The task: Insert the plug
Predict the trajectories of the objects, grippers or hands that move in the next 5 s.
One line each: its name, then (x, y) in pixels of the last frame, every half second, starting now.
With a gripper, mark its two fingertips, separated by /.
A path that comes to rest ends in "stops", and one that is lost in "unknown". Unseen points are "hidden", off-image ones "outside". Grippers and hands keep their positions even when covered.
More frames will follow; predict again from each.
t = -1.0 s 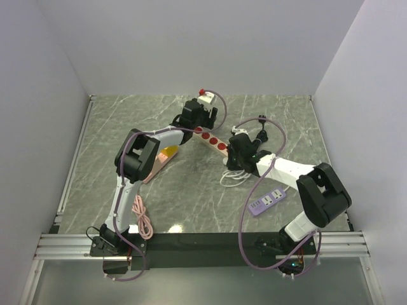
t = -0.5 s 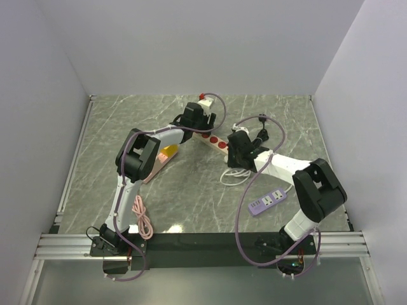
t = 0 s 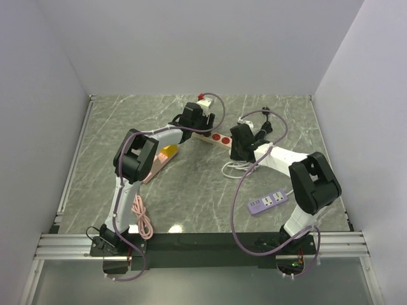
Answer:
beige power strip with red sockets: (214, 137) (216, 139) (216, 147) (216, 150) stops
robot's left gripper: (201, 125)/(212, 130) (203, 131)/(214, 135) (203, 143)/(213, 147) (203, 148)/(214, 152) stops
robot's right gripper: (234, 155)/(237, 155) (242, 151)/(244, 151) (245, 146)/(247, 146) (231, 143)/(233, 143) (230, 143)/(232, 142) (230, 145)/(232, 145) (230, 146)/(233, 146) (230, 147)/(233, 147) stops

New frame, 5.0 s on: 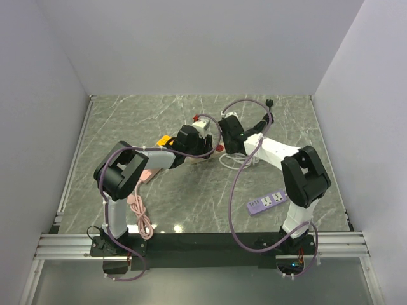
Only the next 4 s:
robot's left gripper: (203, 148)/(213, 152) (203, 148)/(213, 152) (203, 148)/(213, 152) (204, 148)/(213, 152) (204, 148)/(213, 152) (203, 148)/(213, 153) (199, 148)/(212, 153) (182, 130)/(201, 132) (130, 120)/(151, 111)
robot's right gripper: (232, 149)/(234, 148) (232, 149)/(234, 148) (231, 149)/(234, 148) (231, 148)/(233, 148) (231, 149)/(233, 149) (229, 149)/(234, 148) (227, 141)/(244, 139) (238, 139)/(255, 140) (254, 131)/(273, 136)

